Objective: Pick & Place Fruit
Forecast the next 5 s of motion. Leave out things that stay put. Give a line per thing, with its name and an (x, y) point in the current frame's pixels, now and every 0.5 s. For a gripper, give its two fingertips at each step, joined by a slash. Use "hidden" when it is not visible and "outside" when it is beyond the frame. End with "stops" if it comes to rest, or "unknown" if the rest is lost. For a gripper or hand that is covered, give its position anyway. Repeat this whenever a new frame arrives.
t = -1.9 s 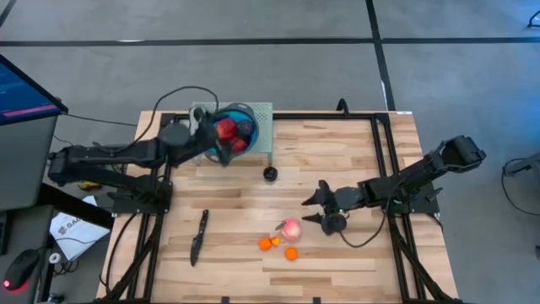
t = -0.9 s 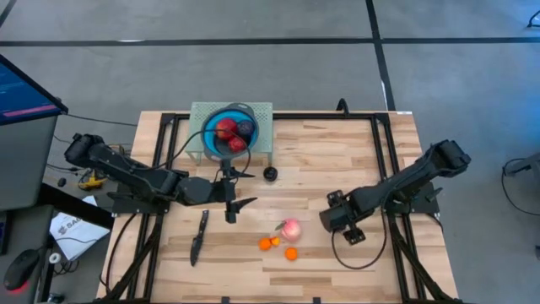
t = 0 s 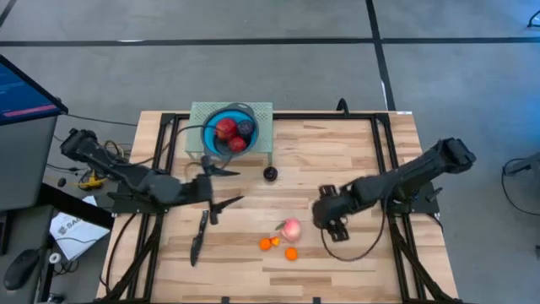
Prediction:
dark purple plum: (321, 217) (274, 179) (228, 140) (221, 142) stops
robot's left gripper: (240, 174)/(244, 196) (209, 159)/(219, 175) (206, 158)/(216, 172) (206, 158)/(216, 172) (206, 158)/(216, 173) (219, 173)/(225, 190) (242, 210)/(243, 227) (250, 234)/(248, 251) (261, 240)/(258, 259) (266, 236)/(264, 254) (267, 239)/(266, 250)
robot's right gripper: (322, 227)/(318, 211) (251, 146)/(252, 130) (224, 145)/(225, 131) (223, 149)/(225, 132) (233, 139)/(235, 118) (274, 168)/(276, 148) (290, 208)/(291, 190) (298, 221)/(301, 204) (293, 218)/(296, 202) stops

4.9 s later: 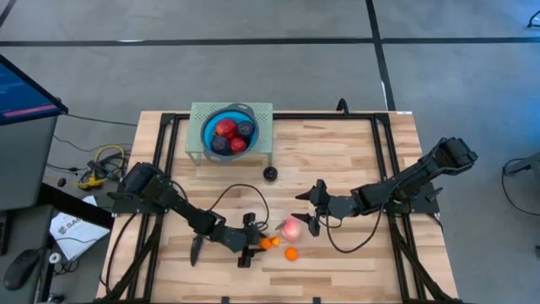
orange mandarin: (266, 243) (261, 227) (217, 139) (214, 136) (212, 133) stops
pink peach: (290, 230) (290, 230) (290, 230) (290, 230) (290, 230) (290, 230) (290, 230) (290, 230) (290, 230) (286, 228) (277, 223)
small orange fruit with stem: (275, 241) (275, 241) (275, 241) (275, 241) (275, 241) (275, 241) (275, 241) (275, 241) (275, 241) (271, 240) (261, 238)
robot's left gripper: (266, 239)/(265, 250) (263, 222)/(263, 232) (216, 136)/(223, 144) (208, 124)/(216, 130) (209, 124)/(217, 130) (204, 120)/(217, 130) (206, 128)/(216, 140) (244, 195)/(244, 210) (253, 225)/(254, 238) stops
robot's right gripper: (291, 214)/(295, 199) (292, 214)/(295, 199) (291, 213)/(295, 198) (291, 214)/(295, 198) (291, 213)/(295, 197) (291, 213)/(295, 197) (291, 213)/(295, 197) (294, 232)/(294, 214) (279, 220)/(281, 203) (294, 231)/(295, 212) (285, 247)/(287, 228)

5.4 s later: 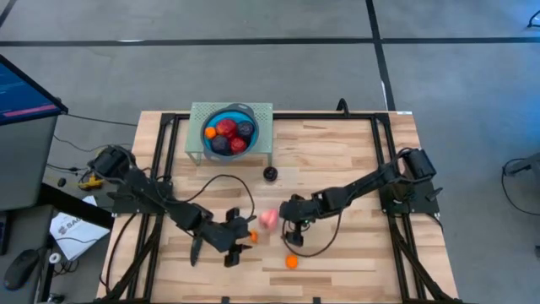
pink peach: (269, 220) (272, 214) (274, 210) (273, 208) (261, 176) (238, 117) (234, 110) stops
small orange fruit with stem: (253, 236) (258, 249) (255, 255) (246, 248) (252, 238) (262, 240) (263, 253) (264, 250) (262, 240) (263, 242) (264, 245)
robot's left gripper: (252, 235)/(252, 247) (260, 216)/(262, 226) (265, 207)/(267, 217) (264, 207)/(267, 217) (236, 194)/(237, 206) (214, 176)/(217, 188) (218, 182)/(222, 194) (218, 182)/(222, 194) (218, 182)/(222, 194) (218, 182)/(222, 194) (225, 205)/(226, 219)
robot's right gripper: (281, 238)/(283, 218) (283, 222)/(278, 201) (276, 217)/(272, 198) (275, 219)/(272, 201) (261, 189)/(263, 168) (232, 121)/(238, 104) (231, 123)/(238, 108) (231, 125)/(238, 107) (237, 126)/(243, 108) (247, 131)/(253, 112) (287, 169)/(285, 149)

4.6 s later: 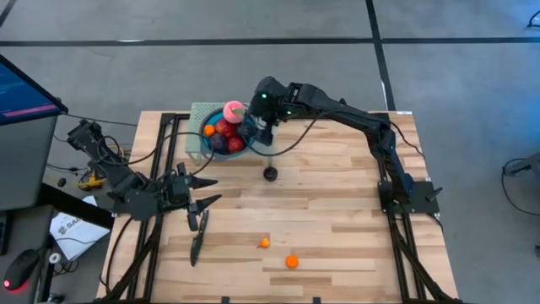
orange mandarin: (292, 262) (292, 262) (292, 262) (292, 262) (292, 262) (293, 260) (274, 184) (256, 157) (238, 144) (231, 139) (232, 139)
robot's left gripper: (218, 182)/(222, 194) (229, 214)/(229, 228) (249, 245)/(247, 257) (260, 240)/(260, 252) (262, 236)/(263, 248) (261, 238)/(262, 249) (235, 231)/(236, 243) (234, 211)/(238, 222) stops
robot's right gripper: (252, 135)/(257, 116) (293, 184)/(290, 164) (307, 261)/(300, 242) (303, 271)/(292, 251) (299, 271)/(287, 256) (295, 268)/(288, 260) (275, 203)/(272, 191) (237, 139)/(239, 129) (227, 144)/(229, 134) stops

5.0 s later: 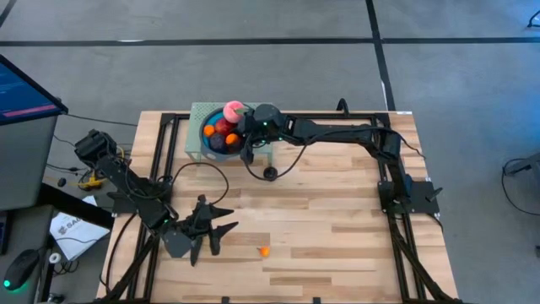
small orange fruit with stem: (264, 252) (265, 248) (265, 245) (265, 251) (264, 249) (265, 247) (267, 247) (258, 230) (233, 187) (208, 145) hidden
robot's left gripper: (234, 212)/(238, 222) (234, 212)/(238, 222) (235, 214)/(238, 225) (257, 236)/(257, 247) (266, 253)/(262, 271) (260, 243)/(262, 257) (260, 248)/(260, 252) (264, 238)/(264, 238) (238, 160)/(238, 160) (206, 145)/(206, 145) (208, 148)/(208, 148)
robot's right gripper: (227, 144)/(230, 131) (226, 139)/(229, 126) (260, 169)/(258, 157) (304, 223)/(304, 218) (297, 225)/(298, 220) (293, 237)/(293, 233) (292, 237)/(292, 232) (291, 232)/(291, 228) (288, 225)/(289, 221) stops

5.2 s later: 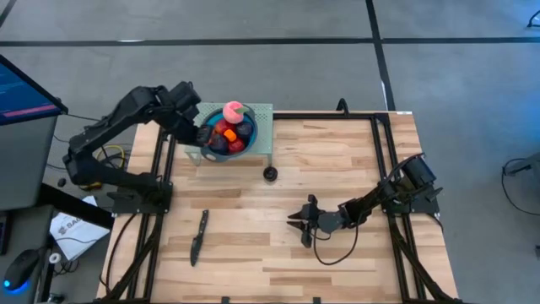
dark round mangosteen: (270, 174) (270, 174) (270, 174) (270, 174) (270, 174) (270, 174) (270, 174) (269, 174) (268, 176) (267, 182) (263, 188)
robot's left gripper: (203, 147)/(203, 147) (200, 142)/(200, 142) (201, 143)/(204, 143) (196, 141)/(203, 141) (182, 139)/(187, 142) (201, 171)/(202, 173) (220, 202)/(220, 204) (237, 225)/(237, 226) (240, 231)/(240, 233) (236, 240)/(236, 241) (235, 234)/(235, 234)
robot's right gripper: (287, 222)/(288, 218) (287, 222)/(288, 218) (287, 222)/(288, 218) (287, 222)/(288, 218) (287, 220)/(288, 215) (282, 199)/(286, 189) (276, 190)/(285, 173) (268, 184)/(277, 168) (265, 178)/(273, 166) (265, 187)/(271, 176) (265, 197)/(266, 182)

